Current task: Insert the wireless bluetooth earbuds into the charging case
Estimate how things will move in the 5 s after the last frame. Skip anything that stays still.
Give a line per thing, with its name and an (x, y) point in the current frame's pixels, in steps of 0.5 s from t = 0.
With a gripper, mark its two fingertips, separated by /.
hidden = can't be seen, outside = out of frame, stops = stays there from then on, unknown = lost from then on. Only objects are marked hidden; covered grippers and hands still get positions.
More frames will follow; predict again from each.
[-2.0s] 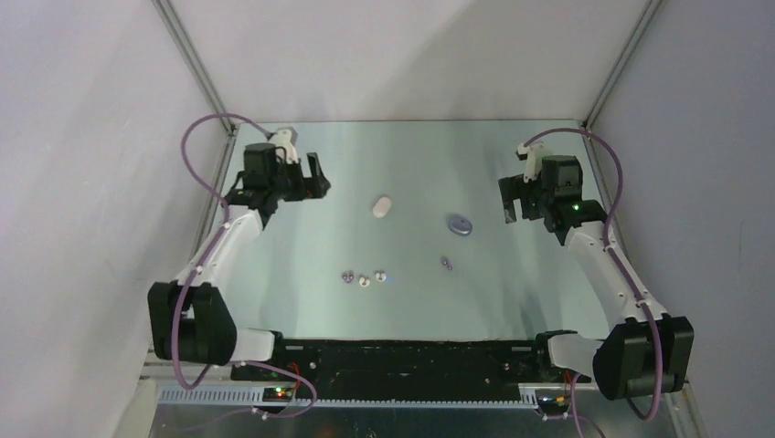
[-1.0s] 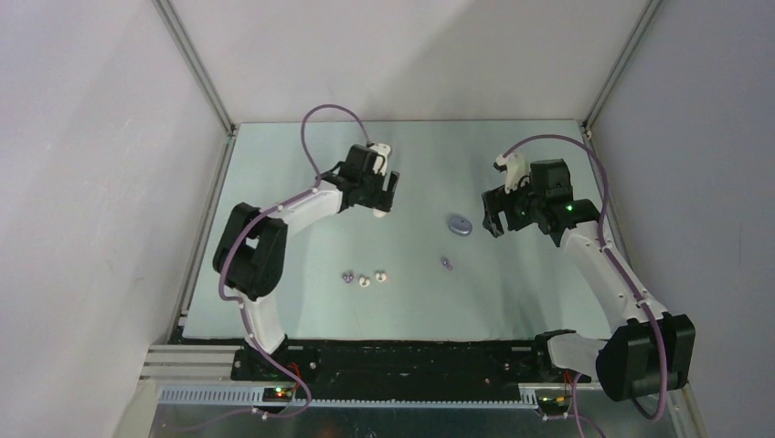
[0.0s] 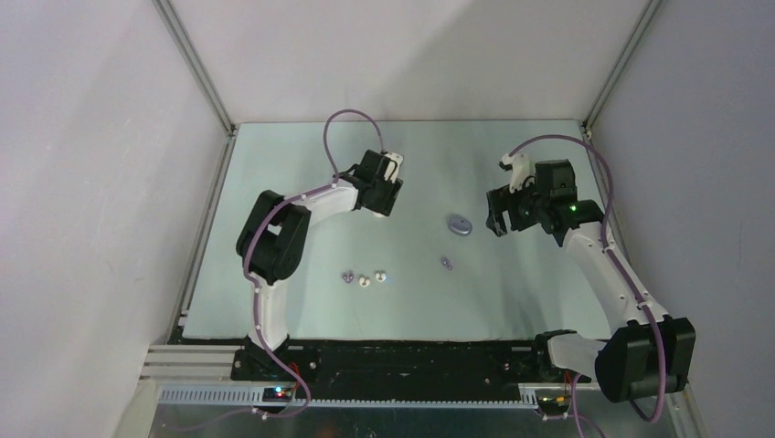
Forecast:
white charging case: (381, 207) (381, 207) hidden (386, 180) (394, 179) (398, 181) (398, 180) (398, 178) (397, 164) (393, 148) (388, 154)
robot's left gripper: (375, 202)/(390, 209) (376, 206)/(388, 212) (375, 210)/(385, 215) (375, 185)/(384, 194) (384, 176)/(390, 189) (385, 180)/(391, 192) (386, 179)/(392, 191) (385, 174)/(392, 189) (359, 130)/(378, 149) (386, 147)/(386, 159) (390, 153)/(389, 158)
robot's right gripper: (488, 224)/(513, 212) (483, 226)/(507, 214) (481, 226)/(505, 215) (454, 199)/(475, 194) (413, 187)/(425, 185) (399, 185)/(409, 185) (396, 177)/(401, 177) (396, 179)/(399, 179) (424, 158)/(426, 155) (401, 148)/(402, 142) (391, 154)/(392, 147)

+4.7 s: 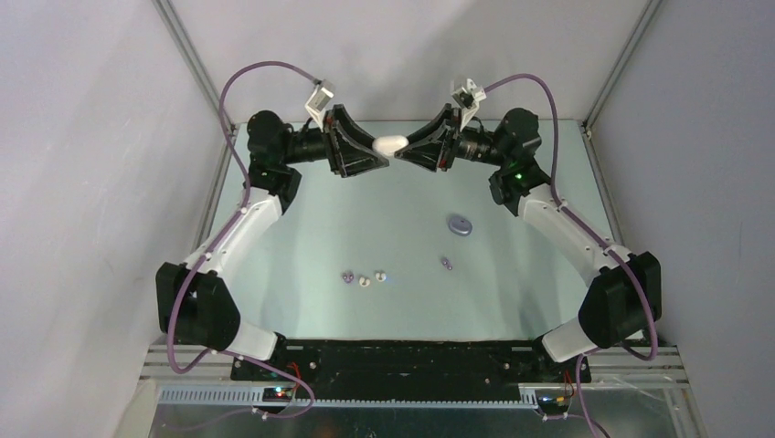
white charging case: (390, 145) (386, 163) (383, 181) (381, 188) (381, 187) (381, 179) (381, 174) stops
robot's left gripper: (390, 149)/(389, 161) (390, 155)/(390, 160) (382, 183)/(383, 189) (381, 191)/(382, 198) (383, 188)/(384, 194) (382, 179)/(385, 193) (384, 169)/(385, 176) stops
robot's right gripper: (395, 151)/(396, 144) (394, 162)/(396, 149) (407, 158)/(408, 144) (395, 190)/(396, 173) (386, 192)/(385, 184) (384, 182)/(385, 177) (386, 177)/(386, 173) (384, 175)/(385, 171) (385, 175)/(385, 171) (385, 172)/(386, 168) (389, 161)/(390, 159)

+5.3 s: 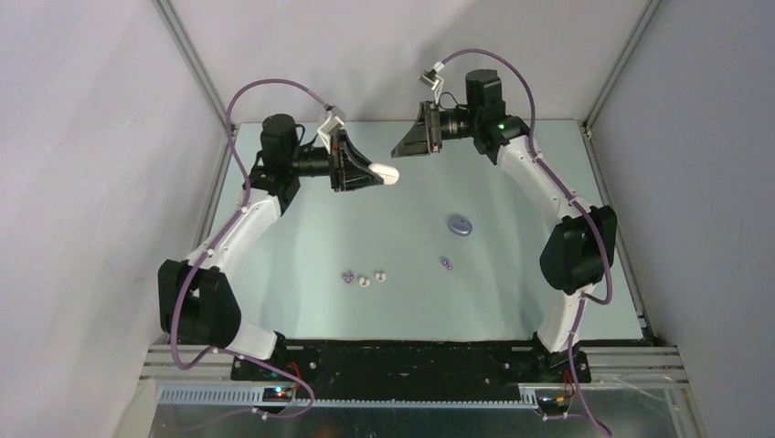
white charging case: (384, 173) (382, 179) (381, 181) (383, 178) (384, 176) (384, 176) (382, 185) (379, 191) stops
robot's left gripper: (383, 174)/(384, 179) (382, 180)/(383, 185) (382, 182)/(382, 187) (379, 175)/(380, 184) (380, 175)/(380, 177) (380, 176)/(380, 179) (377, 183)/(377, 186) (374, 183)/(375, 188) (374, 192)/(375, 198) stops
robot's right gripper: (392, 153)/(394, 152) (387, 169)/(388, 161) (383, 183)/(384, 180) (386, 180)/(387, 176) (386, 179)/(387, 175) (390, 164)/(393, 160) (405, 155)/(409, 146) (396, 195)/(396, 175) (385, 196)/(386, 178) (382, 201)/(382, 181) (384, 181)/(386, 164)

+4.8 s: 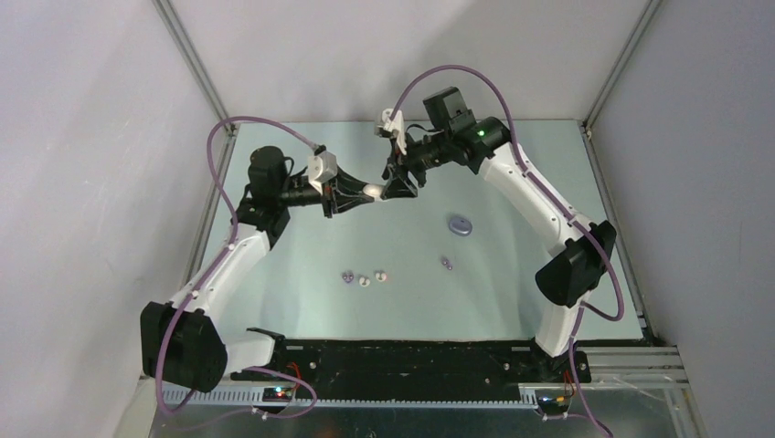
white charging case: (378, 194) (379, 196) (379, 192) (380, 190) (380, 189) (375, 181) (350, 175) (325, 173) (311, 170) stops
robot's left gripper: (374, 192)/(375, 197) (374, 194)/(375, 199) (375, 190)/(376, 195) (375, 190)/(375, 195) (375, 190)/(375, 195) (371, 179)/(372, 183) (344, 179)/(346, 182) (320, 180)/(323, 182) (307, 174)/(311, 175) stops
robot's right gripper: (382, 195)/(383, 177) (386, 174)/(389, 157) (380, 197)/(380, 175) (383, 188)/(385, 169) (385, 183)/(387, 164) (398, 181)/(400, 157) (405, 243)/(405, 236) (379, 272)/(379, 269) (361, 285)/(361, 282) (362, 289)/(361, 285) (362, 281)/(362, 276)

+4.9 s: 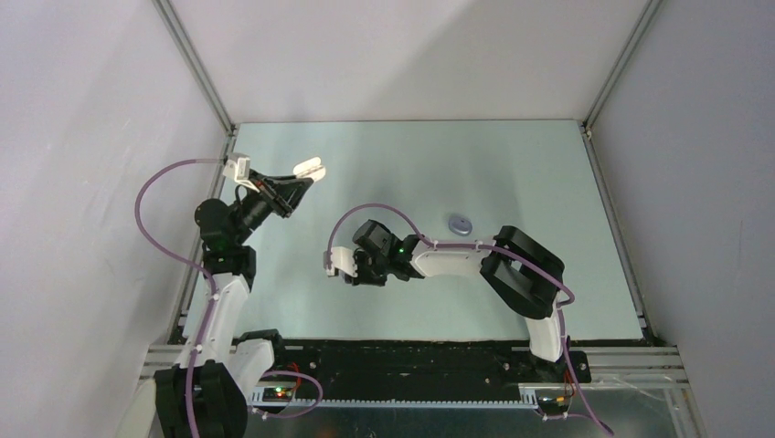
white charging case: (310, 171) (310, 171) (315, 172) (339, 184) (363, 197) stops
robot's left gripper: (306, 176)/(309, 178) (307, 176)/(310, 177) (310, 178)/(313, 179) (350, 184)/(351, 188) (358, 201)/(359, 206) stops
robot's right gripper: (362, 282)/(362, 276) (363, 272)/(363, 269) (369, 260)/(369, 260) (386, 207)/(386, 207) (369, 204)/(369, 204) (368, 196)/(368, 196) (374, 203)/(374, 203) (377, 202)/(377, 202) (375, 207)/(375, 207) (374, 209)/(374, 204) (388, 214)/(388, 205)

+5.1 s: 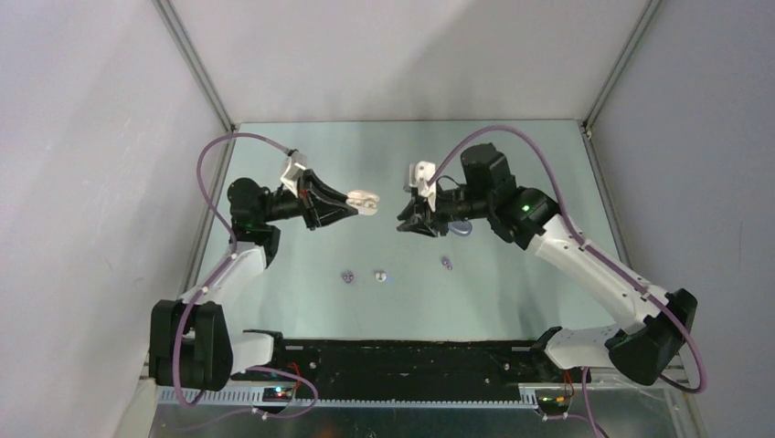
white charging case: (362, 202) (330, 194) (321, 197) (321, 200) (321, 203) (320, 203) (320, 203) (321, 203) (322, 204) (330, 211) (343, 221)
white earbud: (368, 203) (337, 194) (329, 196) (328, 199) (328, 202) (327, 201) (327, 201) (328, 202) (329, 203) (337, 211) (349, 224)
white earbud: (380, 276) (380, 276) hidden hidden hidden hidden hidden hidden (379, 263) (383, 249) (364, 231)
robot's left gripper: (357, 204)/(357, 208) (323, 195)/(325, 198) (317, 202)/(319, 205) (318, 207)/(321, 210) (317, 208)/(320, 210) (317, 208)/(320, 210) (316, 207)/(319, 209) (316, 207)/(319, 209) (316, 207)/(319, 209) (325, 213)/(327, 215) (345, 217)/(346, 221)
robot's right gripper: (397, 227)/(397, 219) (395, 268)/(392, 258) (386, 287)/(382, 280) (382, 287)/(378, 280) (382, 283)/(379, 277) (382, 277)/(380, 270) (382, 271)/(381, 268) (377, 264)/(377, 260) (377, 261)/(377, 259) (388, 250)/(388, 249) (372, 211)/(372, 210)

